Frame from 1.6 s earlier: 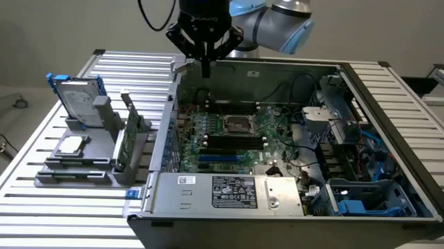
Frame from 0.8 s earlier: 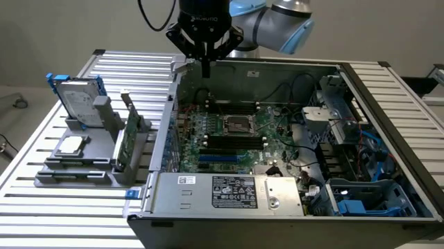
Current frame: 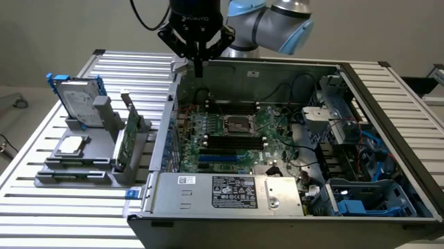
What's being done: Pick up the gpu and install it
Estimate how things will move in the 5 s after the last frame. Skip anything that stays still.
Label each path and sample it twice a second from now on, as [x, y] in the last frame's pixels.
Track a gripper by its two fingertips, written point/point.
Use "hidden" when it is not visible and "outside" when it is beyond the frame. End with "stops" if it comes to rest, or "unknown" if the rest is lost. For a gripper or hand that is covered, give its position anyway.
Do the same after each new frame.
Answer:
gripper: [197, 74]/[197, 74] [186, 74]/[185, 74] [174, 75]/[174, 75] [162, 77]/[162, 77] [151, 80]/[151, 80] [140, 83]/[140, 82] [129, 85]/[129, 85] [119, 87]/[119, 87] stops

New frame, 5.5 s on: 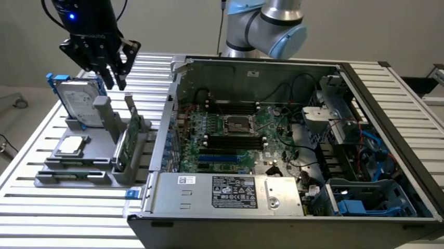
gripper: [121, 88]/[113, 87] [125, 91]/[109, 90] [123, 99]/[107, 98] [123, 106]/[106, 105] [123, 111]/[107, 110] [124, 115]/[108, 114] [125, 118]/[109, 118] [126, 122]/[111, 121] [127, 125]/[112, 125] [128, 128]/[113, 128] [129, 131]/[114, 131]

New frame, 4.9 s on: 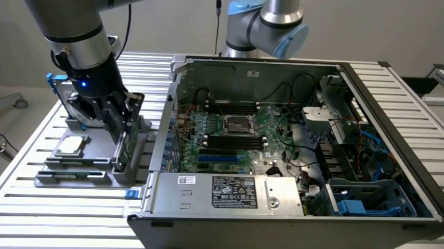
graphics card: [128, 138] [128, 138] [128, 138] [128, 138] [128, 138] [128, 138] [127, 138] [127, 138] [126, 136] [124, 133] [122, 128]
gripper: [129, 131]/[114, 130] [130, 133]/[115, 133] [131, 136]/[116, 136] [131, 138]/[116, 138] [132, 137]/[117, 137] [132, 137]/[117, 137] [130, 137]/[119, 137] [128, 137]/[121, 137] [128, 137]/[121, 137] [126, 130]/[118, 130] [123, 123]/[115, 123]

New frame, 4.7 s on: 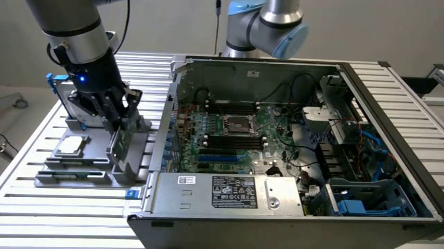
graphics card: [123, 131] [120, 125] [119, 118] [123, 111] [131, 104] [140, 96] [150, 88] [160, 79] [172, 76] [185, 77] [198, 78]
gripper: [124, 128]/[117, 127] [122, 120]/[114, 120] [119, 113]/[111, 112] [125, 104]/[116, 104] [133, 96]/[124, 96] [142, 87]/[133, 86] [152, 77]/[143, 76] [163, 66]/[153, 65] [176, 62]/[166, 61] [190, 62]/[179, 61] [203, 63]/[193, 63]

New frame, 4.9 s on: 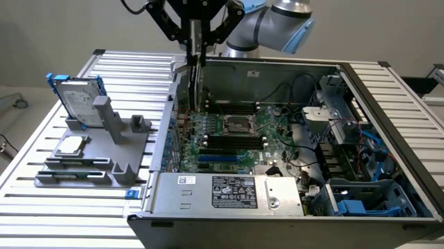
graphics card: [196, 77] [209, 81] [223, 85] [236, 88] [247, 92] [248, 92] [248, 93] [248, 93] [248, 94] [247, 96] [246, 97]
gripper: [201, 63]/[191, 62] [214, 67]/[204, 67] [227, 72]/[218, 72] [240, 77]/[230, 76] [251, 81]/[242, 81] [251, 81]/[242, 81] [251, 81]/[242, 81] [251, 81]/[242, 81] [251, 82]/[242, 81] [250, 84]/[241, 84] [249, 86]/[241, 86]

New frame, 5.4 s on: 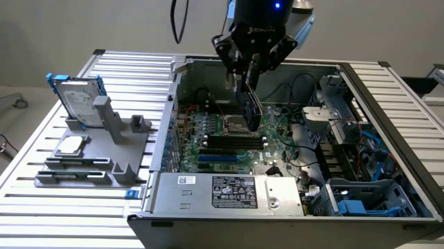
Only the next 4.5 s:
gripper: [249, 87]/[240, 88] [248, 88]/[240, 90] [248, 88]/[240, 90] [248, 89]/[241, 92] [248, 91]/[241, 93] [247, 92]/[241, 95] [247, 92]/[241, 96] [246, 93]/[241, 98] stops

